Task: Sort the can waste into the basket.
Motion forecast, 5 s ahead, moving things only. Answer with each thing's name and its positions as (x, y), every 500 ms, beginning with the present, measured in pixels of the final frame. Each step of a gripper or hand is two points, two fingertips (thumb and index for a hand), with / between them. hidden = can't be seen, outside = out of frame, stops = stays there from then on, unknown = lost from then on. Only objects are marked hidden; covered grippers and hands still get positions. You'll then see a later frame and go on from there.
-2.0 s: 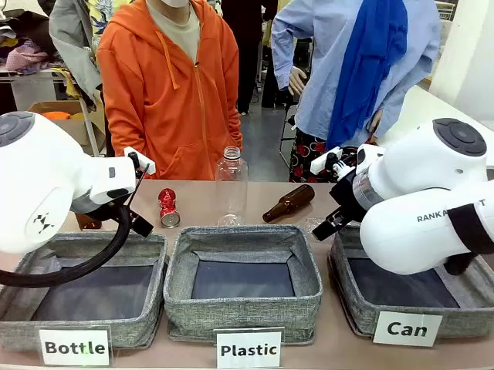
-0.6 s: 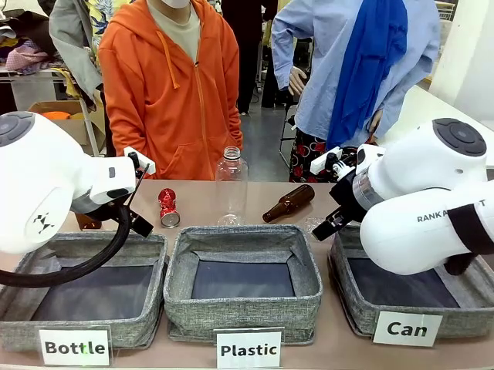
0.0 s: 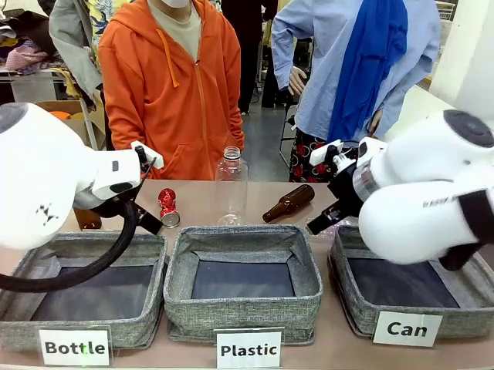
brown glass bottle: (291, 203) (291, 203) (291, 203) (291, 203) (291, 203) (291, 203) (291, 203) (290, 203) (280, 183) (221, 141) (188, 137)
hand on the left: outside outside outside outside outside outside outside outside (184, 173)/(182, 179) (213, 134)/(221, 154) (187, 128)/(194, 152)
hand on the right: outside outside outside outside outside outside outside (286, 193)/(303, 204) (274, 179)/(293, 189) (223, 133)/(225, 152) (206, 135)/(209, 146)
robot's left gripper: (159, 232)/(133, 214) (129, 216)/(117, 207) outside outside outside outside (49, 135)/(34, 141) (142, 153)/(114, 143) (140, 150)/(114, 140) (166, 147)/(142, 134) (159, 135)/(140, 130)
robot's right gripper: (336, 213)/(309, 229) (352, 189)/(331, 186) (487, 155)/(480, 131) outside outside stops

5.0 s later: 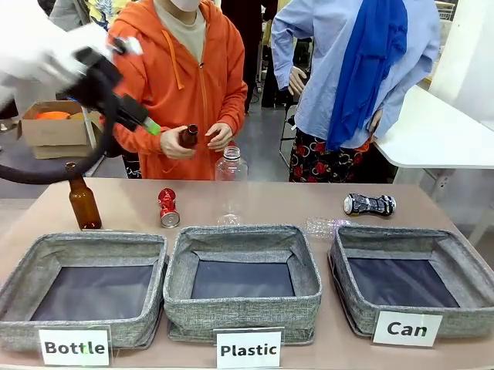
brown glass bottle: (188, 137) (123, 207) (121, 287) (120, 283) stops
hand on the left: (187, 128)/(194, 152) (140, 198)/(109, 210) (139, 271)/(102, 291) (130, 242)/(109, 257) (184, 177)/(175, 189) (206, 152)/(201, 163) (206, 157)/(201, 166) (205, 163)/(198, 169) outside outside outside
hand on the right: (206, 135)/(209, 146) (201, 128)/(202, 141) (205, 130)/(208, 145) (201, 133)/(205, 149) (199, 139)/(204, 159) (198, 143)/(204, 164) (199, 147)/(206, 166) (214, 152)/(222, 166) (255, 155)/(260, 164) (298, 195)/(323, 204) (316, 217)/(330, 224)
robot's left gripper: (159, 135)/(140, 130) (5, 109)/(4, 121) outside outside outside (58, 133)/(33, 136) (128, 161)/(96, 155) (167, 189)/(137, 184) (182, 201)/(153, 200) (185, 211)/(155, 214) (171, 219)/(163, 219)

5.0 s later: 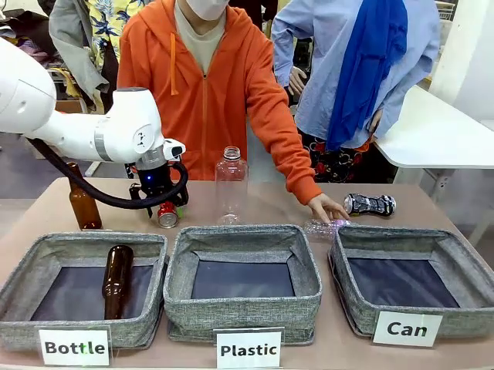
crushed red can: (168, 209) (163, 210) (159, 203) (126, 167) (105, 180) (165, 196) (275, 198) (406, 237) (422, 255) (429, 248) (409, 291)
small plastic bottle with pink label: (333, 230) (330, 223) (303, 204) (253, 248) (216, 276) (213, 277) (221, 275) stops
hand on the right: (316, 217)/(330, 224) (310, 210)/(323, 214) (292, 191)/(306, 198) (290, 193)/(292, 203) (270, 178)/(270, 186) outside outside outside outside outside outside
robot's left gripper: (171, 219)/(163, 219) (169, 219)/(167, 219) (169, 212)/(159, 212) (139, 173)/(128, 172) (99, 199)/(95, 193) (110, 221)/(116, 212) (278, 211)/(280, 201) (399, 254)/(398, 240) (418, 274)/(417, 262) (428, 269)/(423, 249) (426, 270)/(418, 236)

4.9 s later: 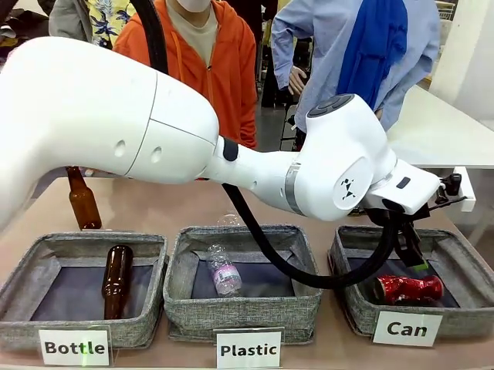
brown glass bottle: (117, 283) (117, 283) (117, 283) (117, 283) (117, 283) (119, 283) (115, 283) (111, 284) (104, 284) stops
brown glass bottle: (83, 198) (83, 198) (68, 180) (67, 220) (82, 284) (89, 284) (84, 285) (79, 286) (72, 288) stops
hand on the left: outside (96, 202)/(60, 190) (83, 189)/(52, 185) (86, 217)/(48, 226) (98, 266)/(64, 287) (91, 258)/(67, 274) (138, 223)/(121, 235) (186, 188)/(175, 195) (205, 173)/(196, 180) (204, 175)/(196, 180) (202, 171)/(200, 179)
robot's left gripper: (426, 271)/(418, 235) (426, 262)/(417, 226) (407, 226)/(391, 193) (321, 175)/(308, 153) (287, 169)/(275, 149) (289, 174)/(278, 155) (263, 176)/(252, 159) (158, 150)/(149, 153) (66, 157)/(65, 186) (61, 161)/(61, 193) (61, 160)/(61, 191)
robot's right gripper: outside outside outside outside (475, 207)/(477, 172) (486, 206)/(488, 171) (482, 206)/(485, 170) (408, 212)/(407, 178) (377, 218)/(376, 181) (383, 215)/(383, 177) (380, 216)/(380, 178)

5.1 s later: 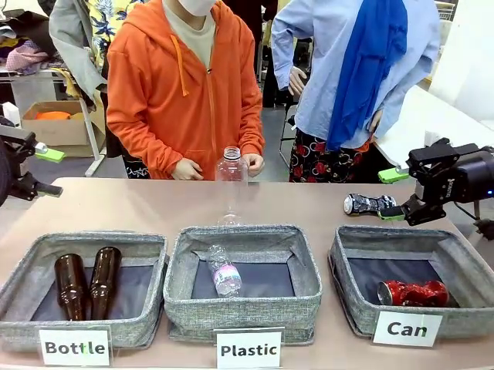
large clear plastic bottle: (232, 189) (232, 184) (233, 178) (239, 204) (244, 236) (247, 255) stops
hand on the left: (201, 170)/(201, 179) (198, 173)/(196, 181) (195, 177)/(189, 183) (188, 177)/(182, 183) (186, 178)/(179, 184) (188, 179)/(180, 184) (190, 179)/(183, 184) (189, 179)/(183, 184) (190, 178)/(184, 183) (187, 179)/(181, 184) (187, 171)/(185, 178)
hand on the right: (245, 163)/(250, 171) (232, 173)/(250, 185) (220, 180)/(247, 197) (240, 209)/(261, 215) (242, 218)/(256, 226) (237, 205)/(245, 214) (232, 175)/(235, 180) (236, 176)/(239, 182) (240, 175)/(242, 181) (233, 177)/(235, 182) (233, 175)/(235, 181)
robot's right gripper: (380, 216)/(380, 178) (381, 216)/(378, 180) (397, 196)/(366, 179) (434, 189)/(393, 173) (438, 188)/(396, 176) (422, 182)/(385, 177) (403, 188)/(369, 186) (400, 186)/(367, 187) (396, 178)/(382, 195) (382, 180)/(388, 200) (368, 192)/(374, 209)

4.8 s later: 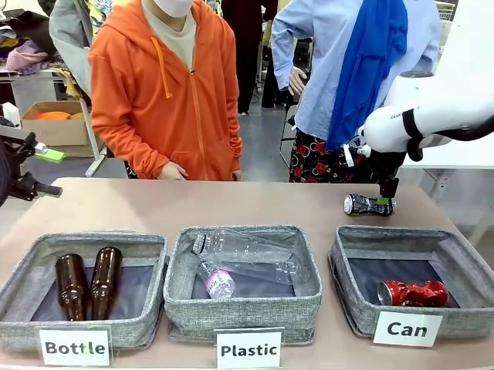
crushed red can: (413, 294) (413, 294) (413, 294) (413, 294) (413, 294) (413, 294) (413, 294) (414, 295) (421, 303) stops
crushed black can: (370, 204) (370, 204) (370, 203) (370, 202) (367, 196) (387, 197) (411, 229) (414, 254) (400, 259) stops
hand on the left: (188, 175)/(185, 181) (187, 166)/(186, 173) (182, 166)/(182, 174) (178, 169)/(177, 178) (176, 171)/(175, 179) (175, 172)/(173, 180) (174, 172)/(173, 180) (174, 172)/(173, 180) (174, 172)/(173, 180) outside outside
hand on the right: (234, 177)/(236, 182) (232, 174)/(234, 180) (228, 174)/(231, 181) (224, 175)/(227, 181) stops
robot's right gripper: (374, 185)/(380, 204) (363, 199)/(369, 215) (364, 207)/(365, 209) (365, 207)/(366, 209) (361, 201)/(363, 208) (377, 191)/(378, 198) (401, 235)/(406, 245) (410, 230)/(421, 249) (407, 227)/(420, 248) (387, 219)/(392, 233) (358, 184)/(350, 168)

